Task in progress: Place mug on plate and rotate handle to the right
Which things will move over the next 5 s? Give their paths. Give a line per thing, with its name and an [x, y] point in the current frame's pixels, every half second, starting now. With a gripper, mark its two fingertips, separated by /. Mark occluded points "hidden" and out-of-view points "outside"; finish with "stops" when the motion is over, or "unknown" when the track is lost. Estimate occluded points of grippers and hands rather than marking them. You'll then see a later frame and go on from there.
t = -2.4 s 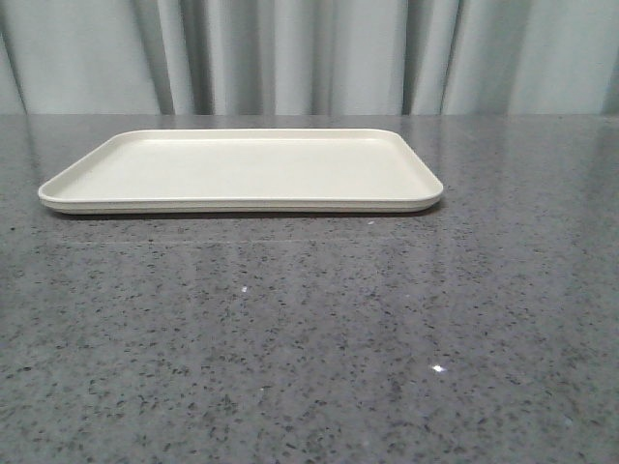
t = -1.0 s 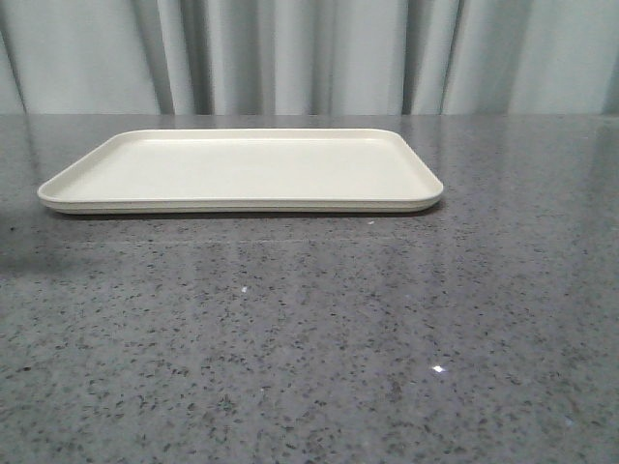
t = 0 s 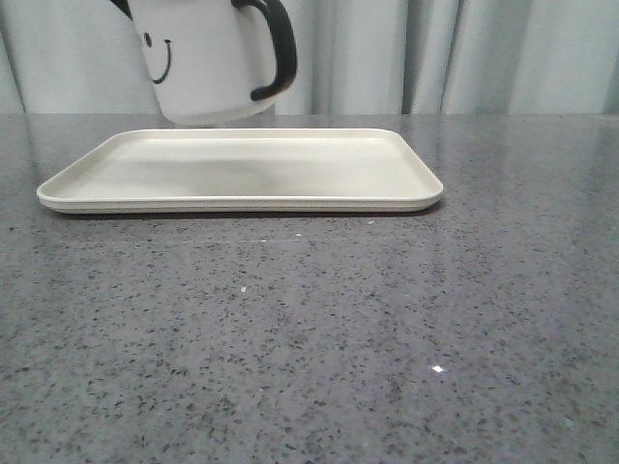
white smiley mug with black handle: [213, 56] [250, 120] [248, 128] [248, 133] stops
left gripper: [145, 32]/[158, 28] [193, 98]/[206, 95] [194, 107]/[207, 104] [190, 116]/[216, 109] [179, 95]/[235, 85] outside outside outside outside outside outside

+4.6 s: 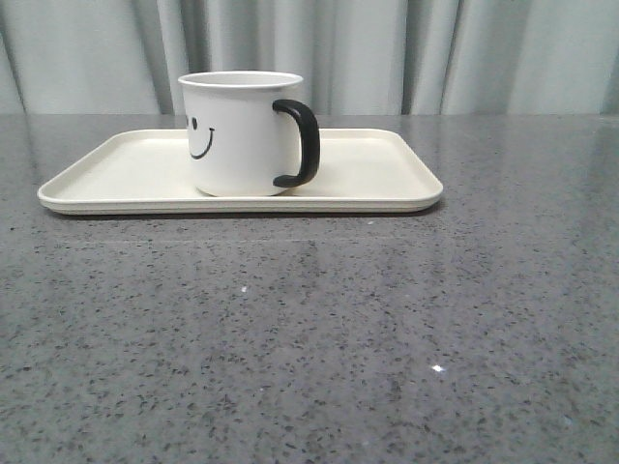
white smiley mug with black handle: [248, 133] [248, 133] [248, 133] [248, 133] [248, 133] [249, 133] [243, 124] [229, 109] [239, 92] [256, 91] [255, 121]
right gripper: outside outside outside [264, 47]/[330, 50] [262, 80]/[324, 83] [275, 104]/[308, 104] [268, 93]/[282, 92] [240, 74]/[253, 72] [238, 58]/[250, 57] [250, 64]/[261, 62] [249, 96]/[261, 93]

